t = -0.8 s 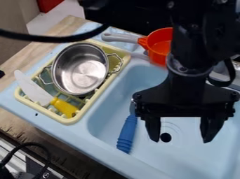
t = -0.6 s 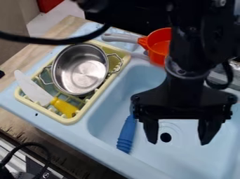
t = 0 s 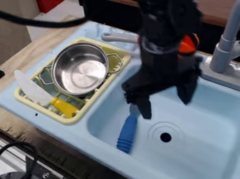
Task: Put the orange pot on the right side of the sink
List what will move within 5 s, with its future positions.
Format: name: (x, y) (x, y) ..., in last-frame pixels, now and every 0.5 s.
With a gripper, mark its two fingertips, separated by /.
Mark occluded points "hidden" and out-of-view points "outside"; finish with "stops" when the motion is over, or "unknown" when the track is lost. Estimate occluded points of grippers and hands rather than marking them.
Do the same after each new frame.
orange pot with grey handle: (165, 46) (165, 46) (165, 46) (165, 46) (165, 46) (165, 46) (165, 48) (166, 54) (160, 70) (163, 106) (181, 120)
black robot gripper: (149, 118)/(186, 104) (142, 94)/(166, 73) (138, 76)/(151, 50) (139, 65)/(145, 39) (136, 53)/(138, 31) (135, 59)/(137, 35) (134, 55)/(135, 42) (134, 55)/(135, 48) (124, 72)/(127, 65) (125, 103)/(128, 96) (142, 122)/(145, 115)

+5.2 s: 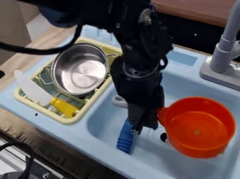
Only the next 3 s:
orange pot with grey handle: (190, 124) (188, 138) (187, 147) stops
black robot gripper: (150, 128)/(153, 122) (150, 143)/(153, 136) (150, 153)/(153, 146) (152, 147)/(166, 119) (156, 130)/(173, 103) (153, 104)/(177, 83) (148, 77)/(180, 67)

